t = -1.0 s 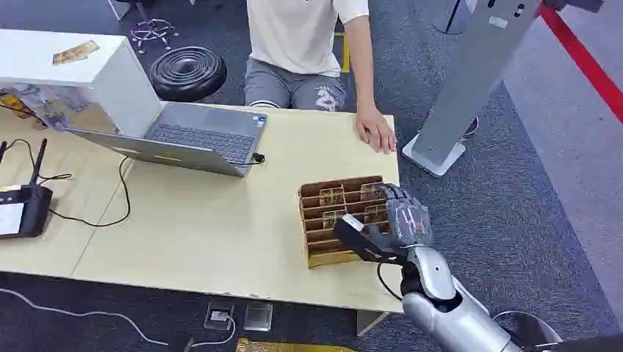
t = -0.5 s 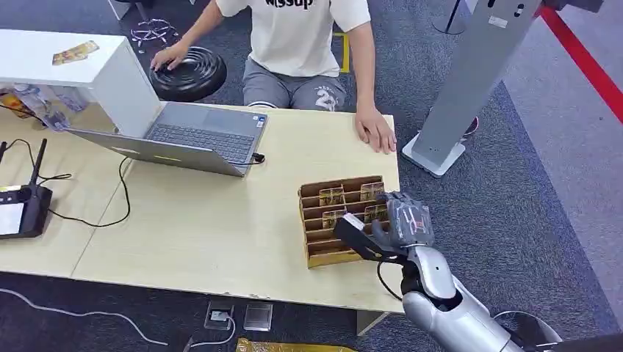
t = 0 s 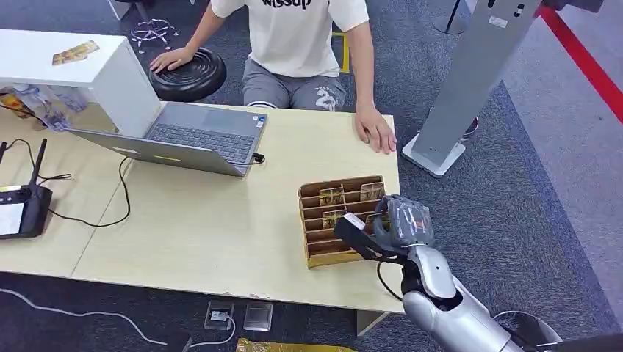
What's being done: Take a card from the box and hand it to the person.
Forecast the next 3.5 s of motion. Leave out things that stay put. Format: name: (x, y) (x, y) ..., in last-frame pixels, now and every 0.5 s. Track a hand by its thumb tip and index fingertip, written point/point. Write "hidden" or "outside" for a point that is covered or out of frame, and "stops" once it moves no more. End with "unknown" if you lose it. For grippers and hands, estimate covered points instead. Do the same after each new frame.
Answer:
small yellow card: (377, 215) (376, 215) (376, 215) (373, 212) (360, 200) (352, 185) (339, 157) (264, 131)
robot hand: (376, 216)/(379, 209) (377, 217)/(379, 211) (377, 217)/(378, 211) (373, 214)/(375, 208) (360, 202)/(362, 197) (354, 188)/(356, 183) (364, 174)/(368, 162) (354, 189)/(366, 148)
human hand on the left: (169, 69)/(155, 72) (169, 69)/(156, 72) (168, 70)/(154, 74) (163, 81)/(150, 86) (170, 99)/(161, 102) stops
human hand on the right: (366, 142)/(378, 152) (366, 142)/(378, 152) (364, 143)/(378, 154) (358, 149)/(378, 162) (353, 150)/(365, 163) (335, 143)/(336, 161) (325, 142)/(333, 155) (272, 126)/(270, 135)

